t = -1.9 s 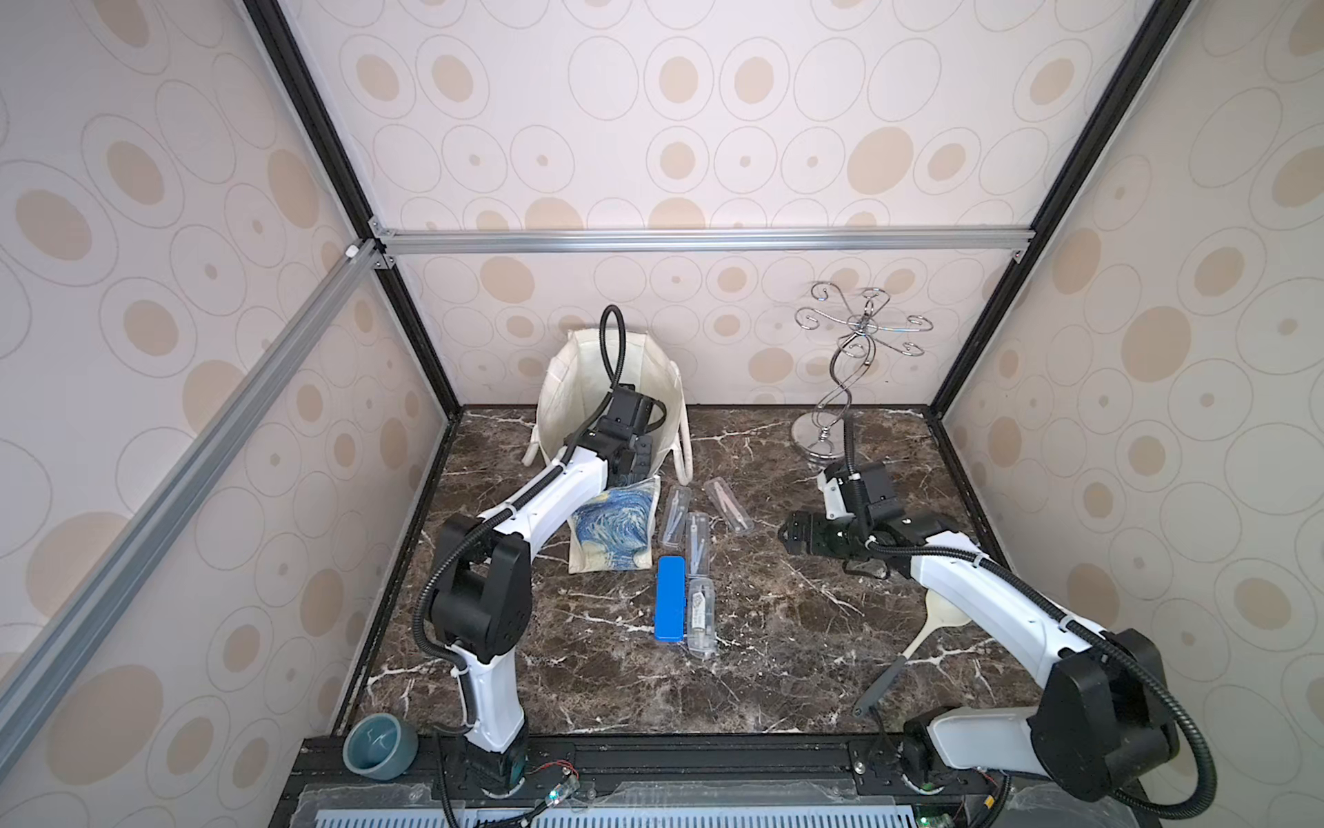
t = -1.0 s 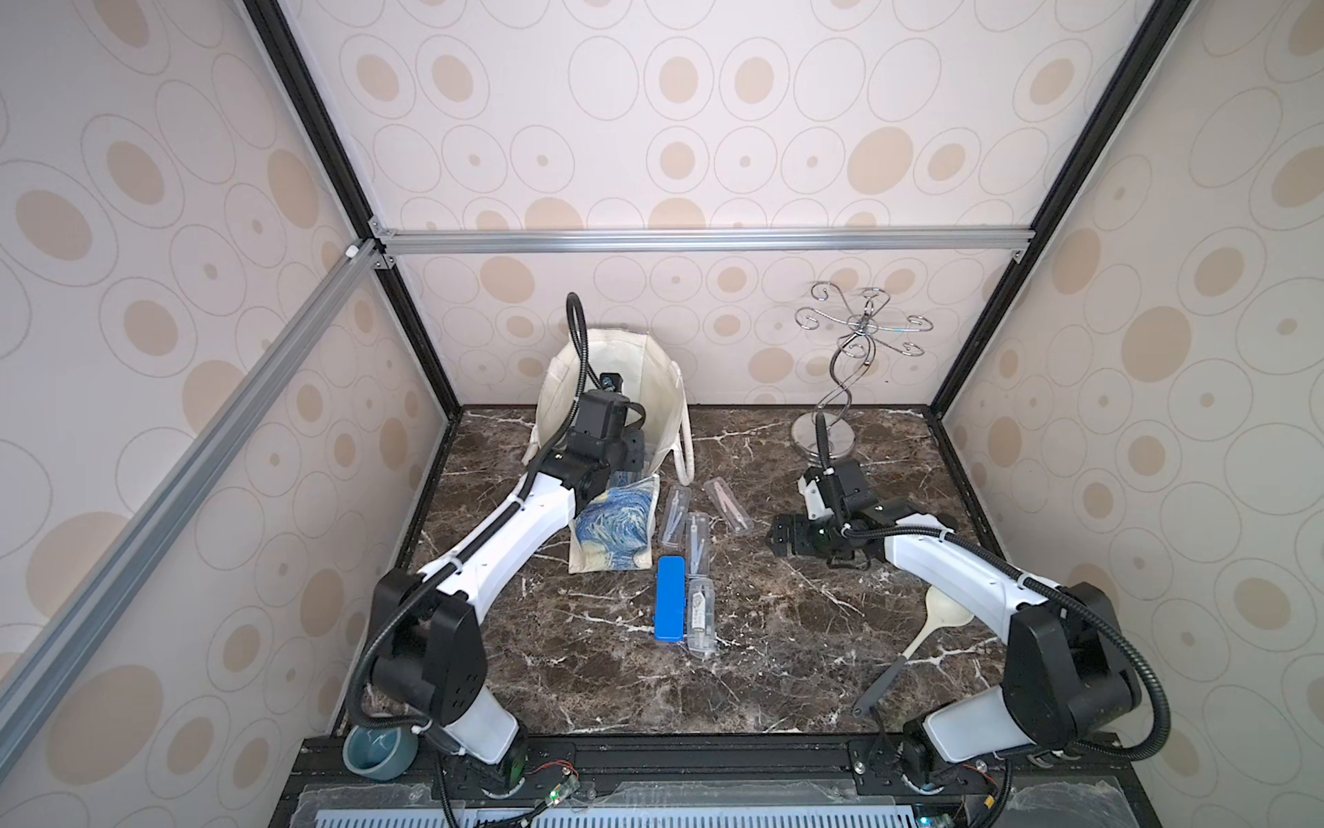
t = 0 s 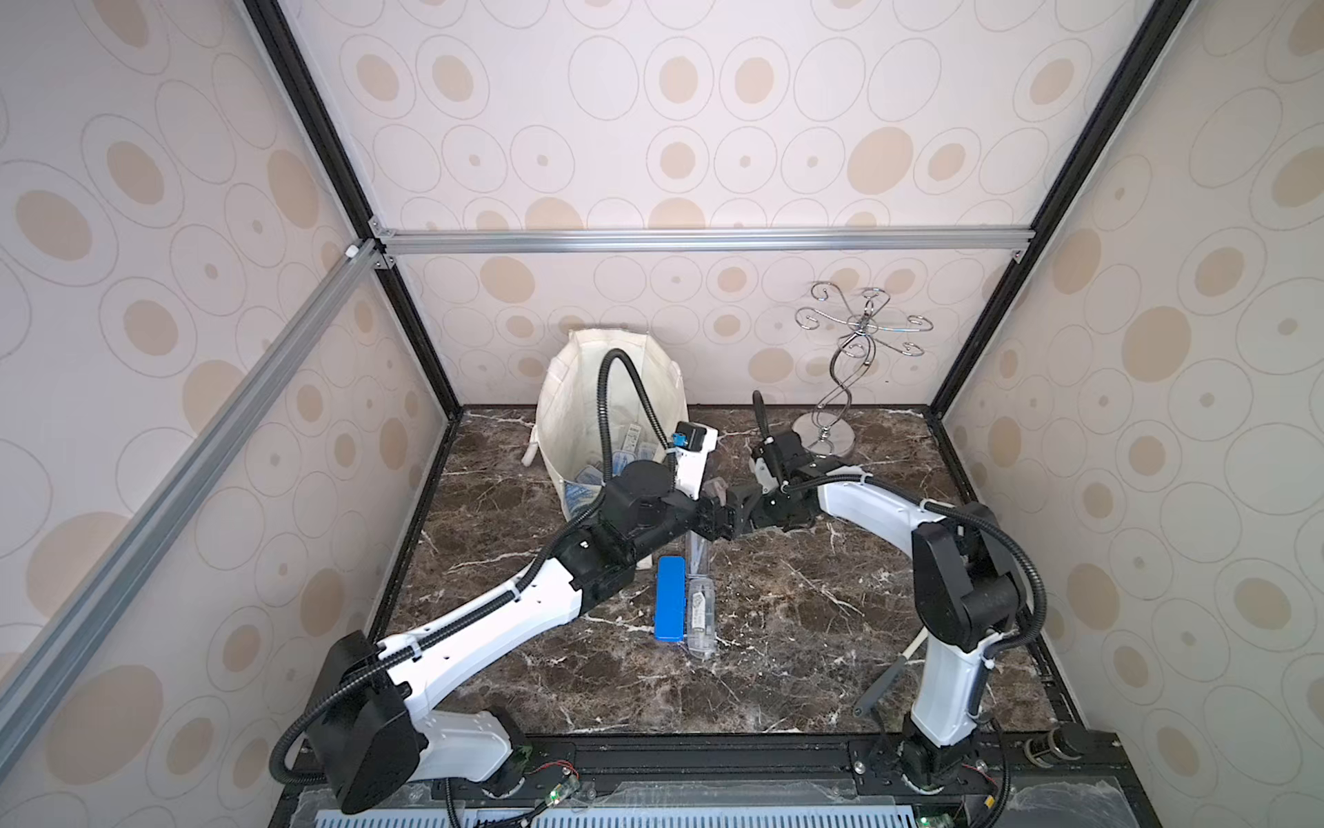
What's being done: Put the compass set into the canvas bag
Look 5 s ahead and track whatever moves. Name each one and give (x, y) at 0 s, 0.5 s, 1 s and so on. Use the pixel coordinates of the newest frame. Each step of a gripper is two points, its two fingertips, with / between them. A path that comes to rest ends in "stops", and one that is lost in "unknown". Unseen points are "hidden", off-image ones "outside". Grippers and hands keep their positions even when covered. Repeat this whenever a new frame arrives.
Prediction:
clear case with pink compass: (728, 505) (728, 505) (728, 504) (733, 503) (755, 496) (775, 487) (785, 482) (786, 475) (780, 468) (773, 461) (690, 382)
robot's left gripper: (717, 469)/(758, 486) (715, 489)/(758, 502) (709, 488)/(753, 500) (708, 488)/(753, 500) (714, 488)/(763, 501) (727, 467)/(777, 473) (752, 473)/(791, 472) (779, 465)/(790, 464) (784, 462)/(790, 462) (774, 453)/(780, 453) (693, 360)/(701, 360)
robot's right gripper: (738, 521)/(777, 514) (723, 524)/(756, 514) (726, 521)/(752, 512) (730, 522)/(749, 516) (751, 513)/(770, 511) (778, 506)/(798, 502) (782, 513)/(802, 508) (780, 504)/(799, 500) (777, 502)/(798, 497) (771, 509)/(814, 500) (775, 534)/(815, 520)

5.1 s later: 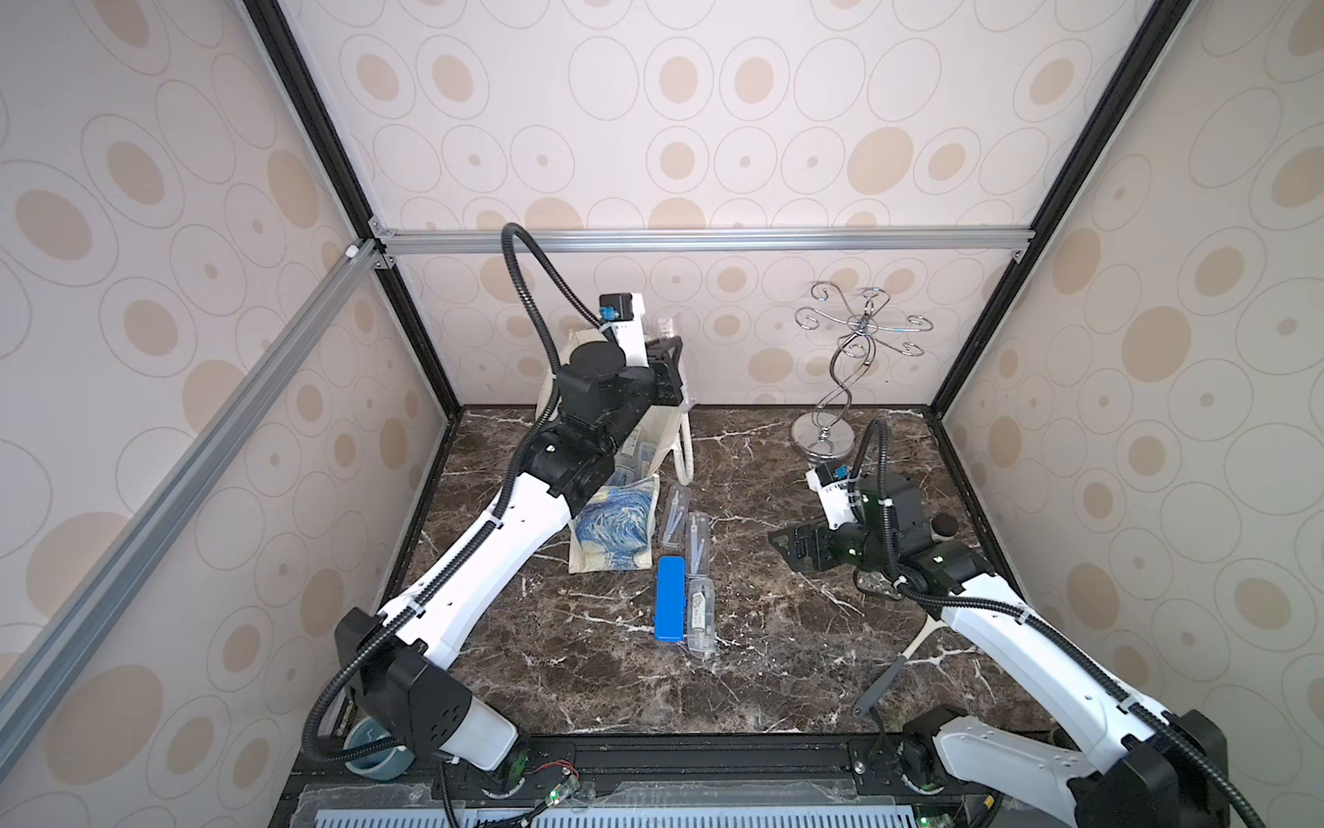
clear case with white label: (701, 617) (701, 617) (701, 617) (701, 617) (708, 615) (717, 613) (726, 611) (745, 601) (767, 589) (789, 549) (802, 520)
robot's left gripper: (672, 344)/(681, 344) (619, 373)/(628, 372) (623, 436)/(632, 436) (606, 444)/(640, 444) (598, 410)/(651, 407) (615, 441)/(660, 440) (660, 455)/(704, 461) (696, 471)/(742, 482) (688, 453)/(738, 465) (725, 472)/(775, 491) (761, 503)/(805, 522)
robot's right gripper: (772, 536)/(812, 521) (762, 544)/(801, 532) (744, 564)/(783, 553) (734, 577)/(775, 561) (713, 608)/(754, 587) (690, 616)/(730, 592) (709, 611)/(745, 591) (731, 590)/(758, 581) (748, 579)/(769, 575) (778, 531)/(799, 532) (810, 473)/(831, 476)

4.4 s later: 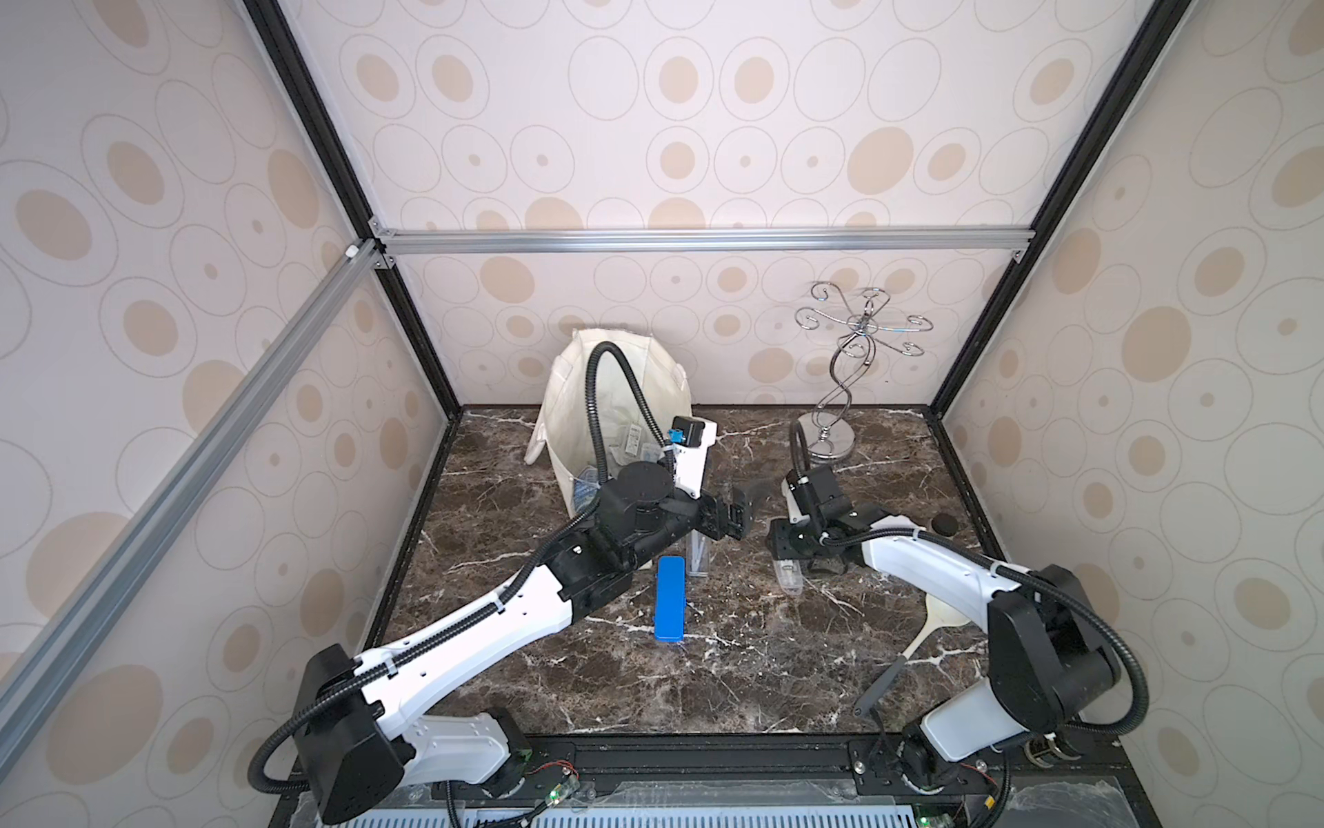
clear case with white label: (786, 555) (799, 526) (813, 497) (823, 474) (822, 474) (820, 472) (804, 452) (722, 449) (643, 451) hidden hidden
robot's left gripper: (716, 462)/(767, 481) (757, 501)/(802, 521) (779, 504)/(818, 518) (806, 497)/(833, 505) (820, 492)/(833, 495) (820, 490)/(827, 491) (804, 481)/(812, 482) (693, 398)/(702, 397) (630, 427)/(638, 427) (629, 458)/(638, 457) (626, 458)/(640, 458)
robot's right gripper: (769, 542)/(790, 542) (804, 482)/(825, 485) (811, 458)/(831, 461) (812, 454)/(832, 457) (810, 455)/(829, 458) (809, 452)/(829, 455) (816, 453)/(863, 460) (829, 465)/(879, 471) (805, 498)/(853, 504) (799, 516)/(846, 522) (787, 530)/(833, 534)

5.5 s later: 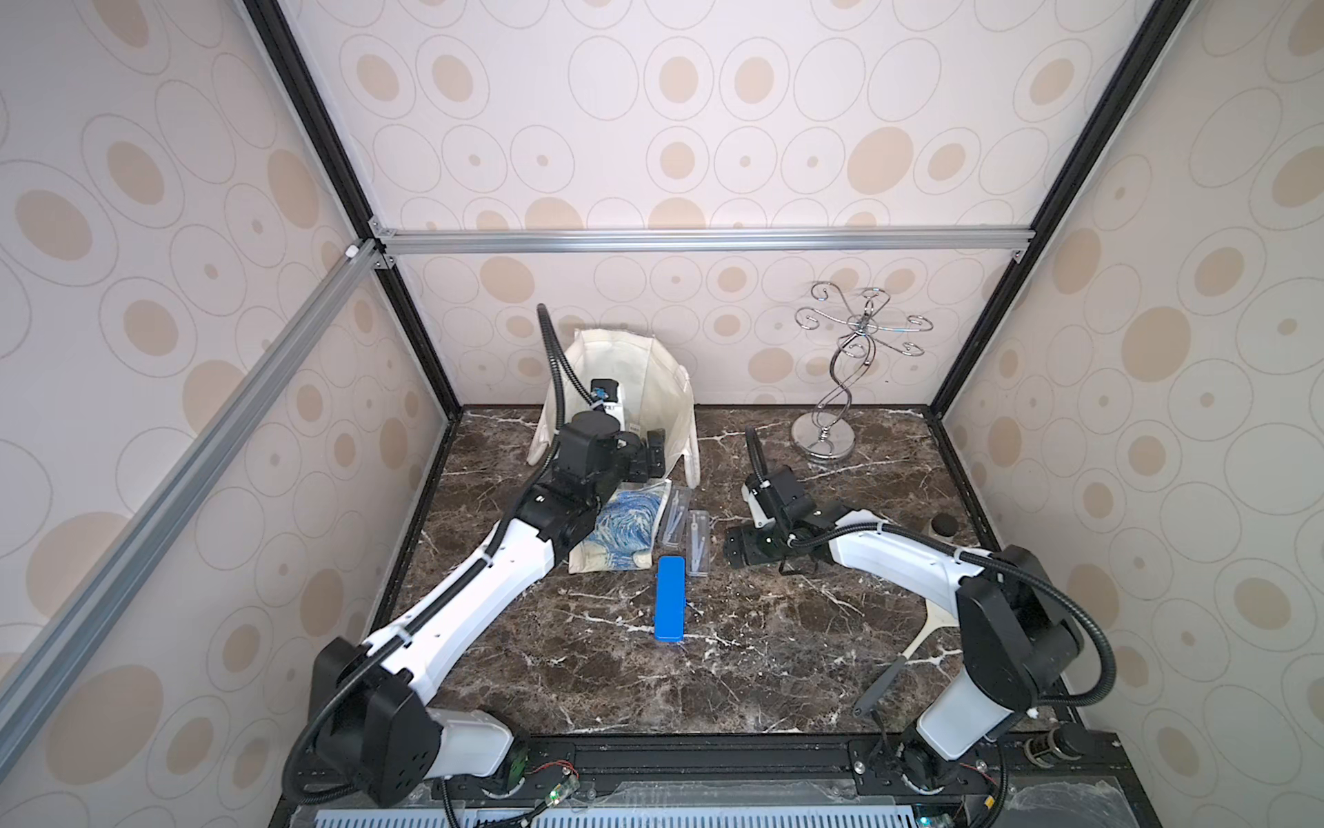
clear case with blue compass: (697, 542) (697, 542) (708, 541) (734, 535) (756, 522) (770, 506) (783, 492) (796, 480) (809, 468) stops
robot's left gripper: (611, 433)/(660, 431) (614, 439)/(663, 443) (619, 459)/(664, 463) (661, 487)/(706, 496) (698, 494)/(745, 507) (690, 470)/(740, 486) (747, 496)/(798, 523) (776, 489)/(821, 512) (786, 497)/(822, 511) (800, 486)/(820, 493) (805, 486)/(812, 487)
robot's right gripper: (728, 550)/(769, 543) (695, 537)/(733, 530) (688, 538)/(720, 532) (720, 531)/(739, 529) (755, 525)/(774, 525) (758, 501)/(776, 502) (779, 476)/(799, 478) (795, 464)/(816, 465) stops

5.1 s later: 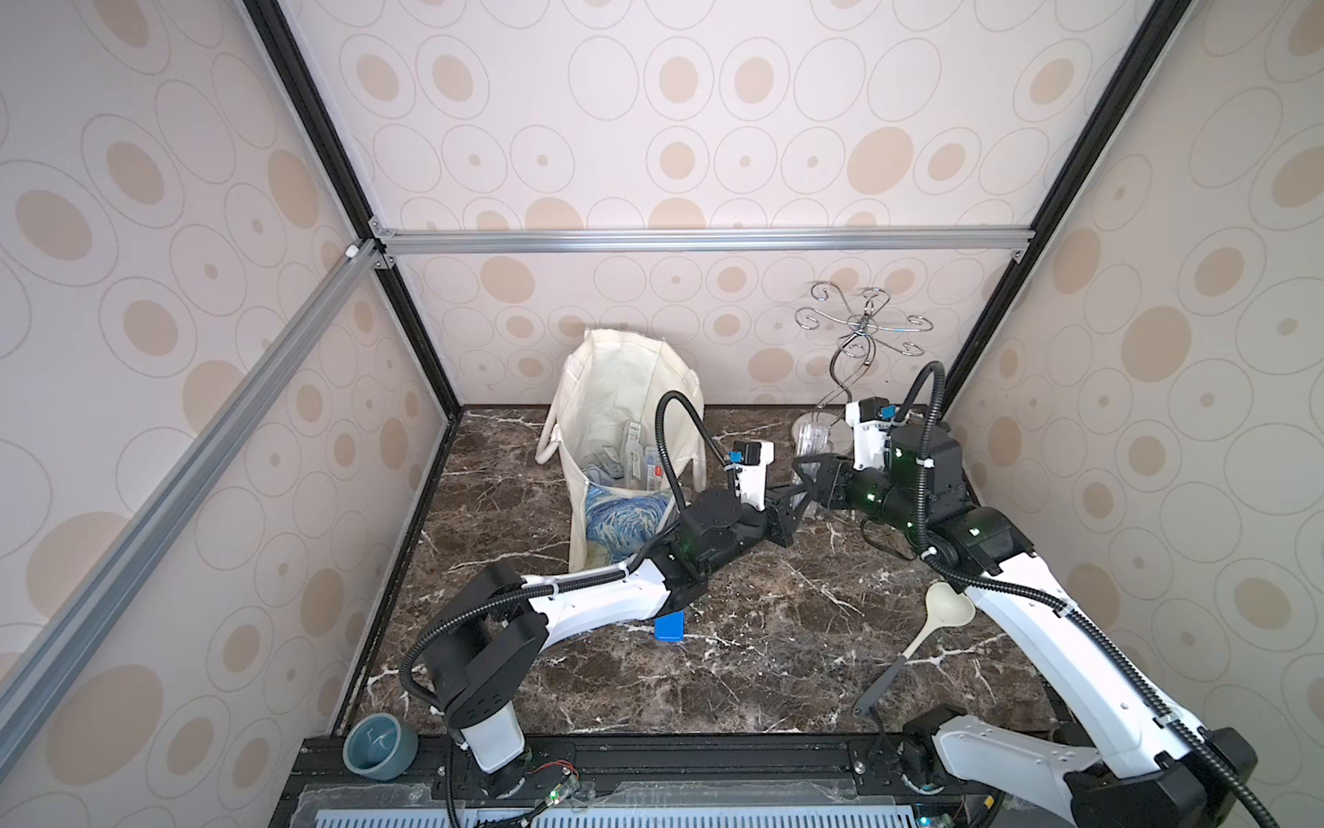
clear case with blue compass: (811, 464) (770, 436) (703, 431) (656, 436) (645, 451) hidden hidden hidden hidden hidden hidden
solid blue compass case: (670, 598) (670, 598) (670, 598) (670, 598) (670, 598) (670, 598) (670, 598) (670, 598) (693, 592) (738, 579) (763, 552)
robot's left gripper: (805, 485)/(812, 487) (771, 468)/(778, 469) (671, 376)/(681, 375) (632, 438)/(640, 438) (618, 441)/(639, 439) (612, 411)/(663, 407) (621, 443)/(666, 444) (612, 450)/(656, 452) (612, 453)/(656, 456) (633, 459)/(676, 464) (670, 461)/(716, 470)
robot's right gripper: (796, 462)/(815, 463) (810, 470)/(859, 474) (811, 500)/(862, 506) (803, 518)/(853, 523) (793, 529)/(842, 532) (755, 554)/(802, 548) (685, 576)/(727, 559) (654, 595)/(694, 577) (678, 585)/(715, 571) (730, 569)/(755, 565) (740, 558)/(765, 555)

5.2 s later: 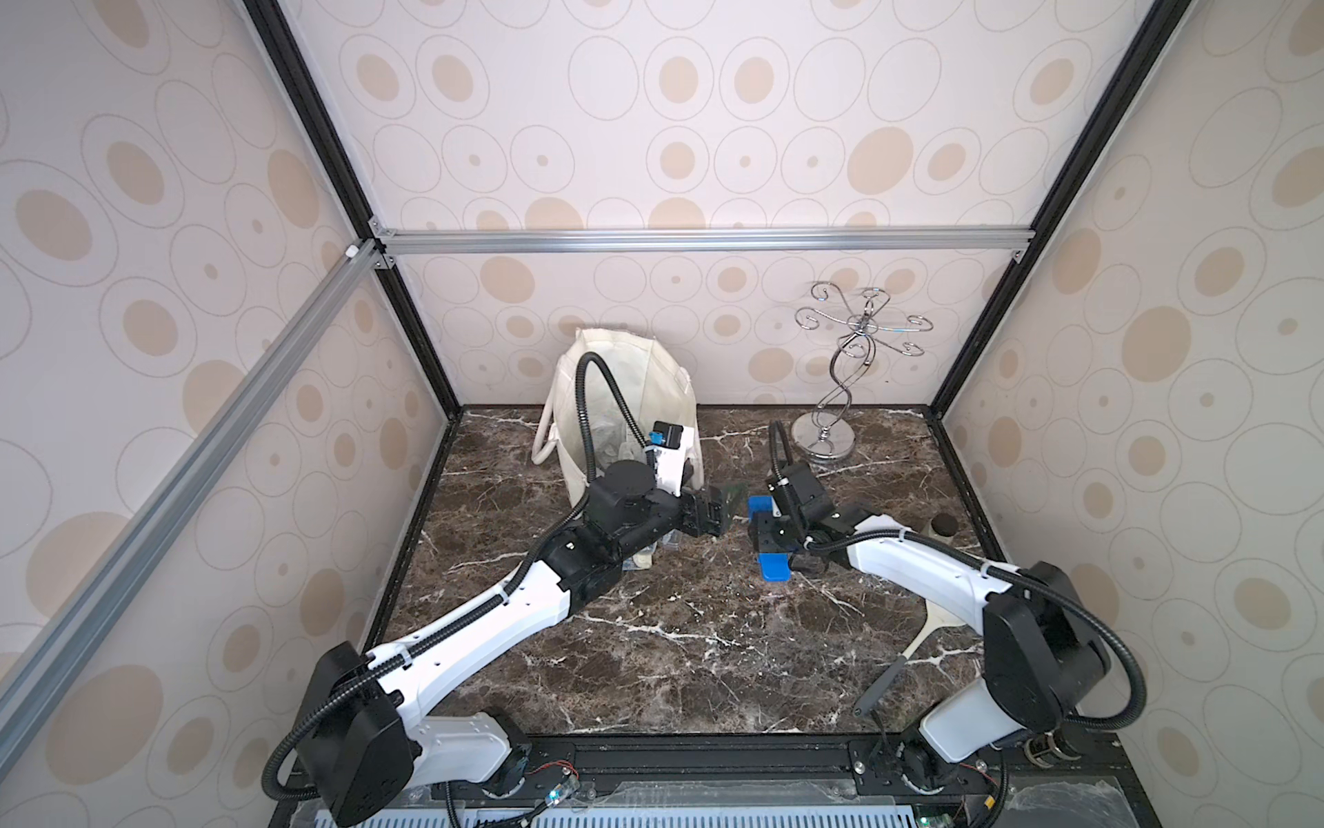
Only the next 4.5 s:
solid blue compass case: (770, 538) (789, 500) (804, 471) (801, 473) (802, 467) (799, 466) (784, 455) (675, 455) (656, 464) (666, 408)
robot's left gripper: (698, 472)/(744, 485) (738, 500)/(782, 517) (760, 512)/(797, 523) (787, 497)/(813, 504) (800, 496)/(811, 498) (797, 495)/(804, 496) (779, 481)/(787, 482) (672, 403)/(682, 402) (648, 404)/(658, 403) (656, 346)/(666, 345)
robot's right gripper: (752, 531)/(777, 531) (785, 465)/(810, 467) (788, 456)/(814, 459) (785, 461)/(810, 464) (785, 456)/(809, 458) (784, 455)/(809, 457) (811, 456)/(861, 462) (800, 484)/(851, 490) (772, 509)/(819, 512) (768, 514)/(814, 517)

